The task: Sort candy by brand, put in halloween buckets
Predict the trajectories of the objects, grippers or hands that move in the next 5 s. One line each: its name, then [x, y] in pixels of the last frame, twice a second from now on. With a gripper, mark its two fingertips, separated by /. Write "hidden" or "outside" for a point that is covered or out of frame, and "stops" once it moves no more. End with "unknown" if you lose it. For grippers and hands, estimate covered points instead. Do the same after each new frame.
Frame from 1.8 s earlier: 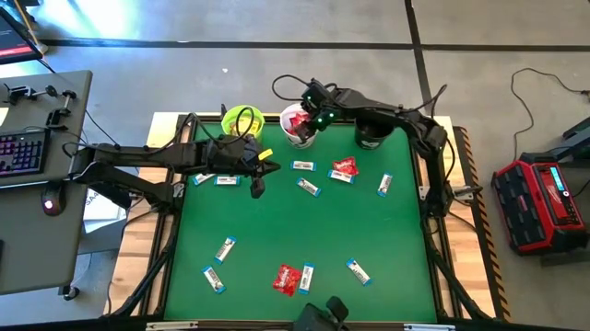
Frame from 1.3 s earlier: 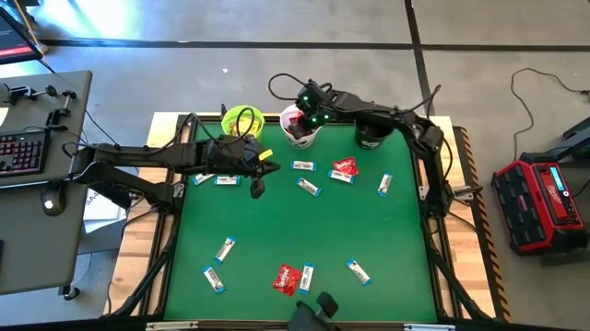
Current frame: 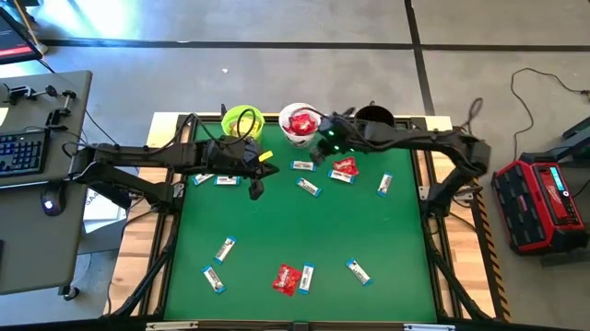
red Skittles packet: [346, 166] [346, 166] [345, 168] [345, 170] [342, 172] [338, 174] [334, 176] hidden hidden hidden hidden
blue and white candy bar: [341, 177] [341, 177] [337, 174] [334, 172] [329, 170] [325, 170] [320, 169] [320, 169] [320, 169] [319, 168] hidden
robot's right gripper: [316, 146]/[316, 146] [334, 169]/[338, 165] [334, 167]/[340, 162] [336, 166]/[337, 165] [336, 167]/[336, 167] [331, 162]/[331, 162] [329, 171]/[332, 167] [332, 187]/[333, 176] [332, 191]/[332, 183] [331, 186]/[331, 186] [316, 175]/[316, 175]

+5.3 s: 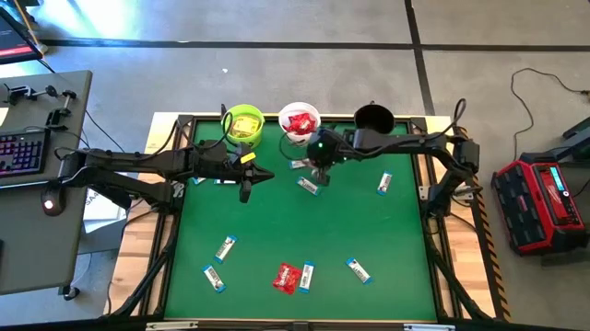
red Skittles packet: [312, 164] [299, 127] stops
robot's left gripper: [274, 176]/[274, 176] [274, 176]/[274, 176] [274, 176]/[274, 176] [274, 176]/[274, 176] [274, 176]/[274, 176] [274, 176]/[274, 176] [274, 176]/[274, 176] [270, 185]/[270, 185] [264, 196]/[264, 196] [263, 204]/[263, 204] [258, 235]/[258, 236]
robot's right gripper: [311, 162]/[311, 162] [303, 130]/[303, 130] [300, 110]/[300, 110] [298, 113]/[298, 113] [293, 115]/[297, 111] [303, 118]/[303, 118] [300, 124]/[300, 124] [291, 120]/[291, 120] [281, 145]/[281, 145] [297, 174]/[297, 174] [319, 193]/[319, 193]

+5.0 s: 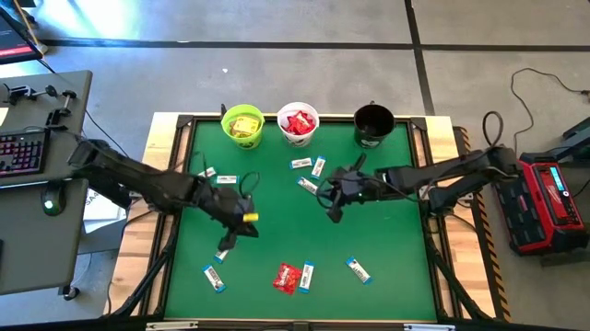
robot's left gripper: [258, 235]/[258, 236] [277, 255]/[274, 262] [288, 258]/[286, 269] [286, 261]/[281, 274] [287, 262]/[282, 275] [285, 263]/[280, 276] [285, 266]/[282, 272] [283, 270]/[283, 270] [286, 248]/[286, 248] [282, 251]/[282, 251] [276, 255]/[276, 255]
robot's right gripper: [319, 193]/[319, 193] [322, 199]/[322, 199] [323, 200]/[323, 200] [324, 200]/[324, 200] [324, 203]/[324, 203] [324, 203]/[324, 203] [324, 203]/[324, 203] [324, 203]/[324, 203] [325, 208]/[325, 208] [315, 245]/[315, 245] [294, 268]/[294, 268]

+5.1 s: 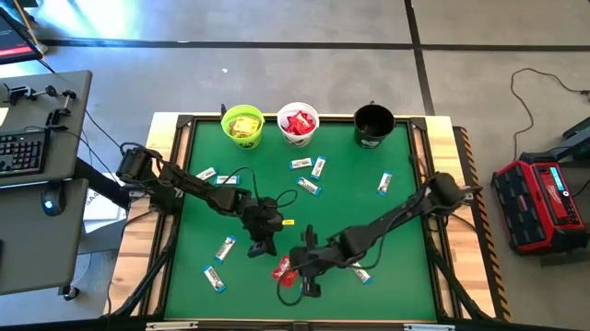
red Skittles packet: [287, 271] [286, 271] [284, 268] [281, 266] [279, 263] [279, 261] [278, 259] [277, 258] [274, 257] [278, 230] [283, 198]
robot's left gripper: [276, 256]/[276, 256] [275, 253]/[275, 257] [276, 252]/[277, 258] [277, 254]/[278, 259] [277, 251]/[279, 256] [280, 244]/[281, 250] [281, 247]/[282, 252] [278, 245]/[279, 251] [276, 251]/[276, 257] [275, 254]/[275, 254] [281, 230]/[281, 231]
robot's right gripper: [293, 271]/[293, 271] [295, 281]/[295, 281] [297, 281]/[297, 281] [294, 274]/[294, 274] [290, 268]/[290, 268] [290, 268]/[290, 268] [288, 266]/[288, 266] [286, 264]/[286, 264] [284, 261]/[284, 261] [284, 260]/[284, 260] [288, 251]/[288, 251]

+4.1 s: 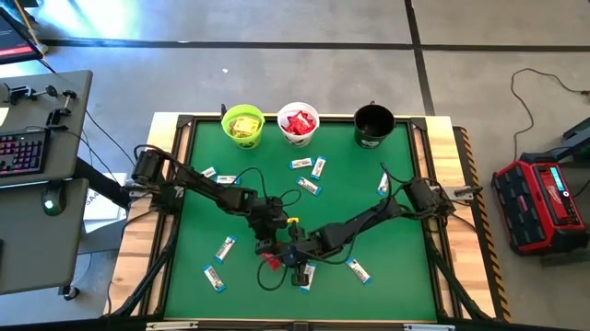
red Skittles packet: [274, 257] [279, 224] [284, 191] [289, 158] [290, 123] [294, 120] [294, 120] [296, 120] [298, 121] stops
robot's left gripper: [275, 253]/[275, 258] [276, 252]/[276, 252] [284, 221]/[284, 221] [288, 157]/[288, 157] [288, 118]/[288, 119] [290, 114]/[290, 115] [289, 114]/[290, 115] [286, 108]/[291, 112] [303, 115]/[303, 115] [303, 124]/[303, 124] [303, 119]/[303, 119]
robot's right gripper: [284, 260]/[284, 260] [284, 259]/[284, 259] [290, 246]/[290, 246] [287, 229]/[287, 229] [285, 199]/[285, 199] [289, 178]/[289, 178] [294, 162]/[294, 162] [307, 148]/[307, 148] [307, 138]/[307, 138] [325, 135]/[325, 135] [337, 138]/[337, 138]

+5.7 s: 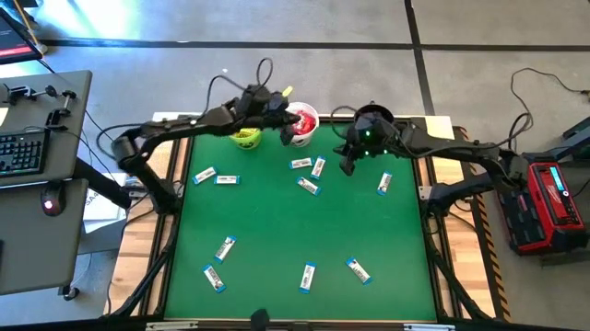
blue and white candy bar: [309, 187] [309, 187] [309, 187] [309, 187] [307, 184] [309, 181] [318, 167] hidden [336, 163] stops
robot's left gripper: [301, 118]/[301, 118] [281, 150]/[281, 150] [271, 164]/[271, 164] stops
robot's right gripper: [333, 151]/[333, 151] [327, 183]/[327, 183] [316, 198]/[321, 187] [314, 196]/[319, 185] [314, 193]/[315, 190] [315, 190]/[315, 190] [316, 175]/[316, 175] [333, 142]/[333, 142] [338, 150]/[339, 148] [326, 176]/[329, 164] [328, 169]/[329, 157]

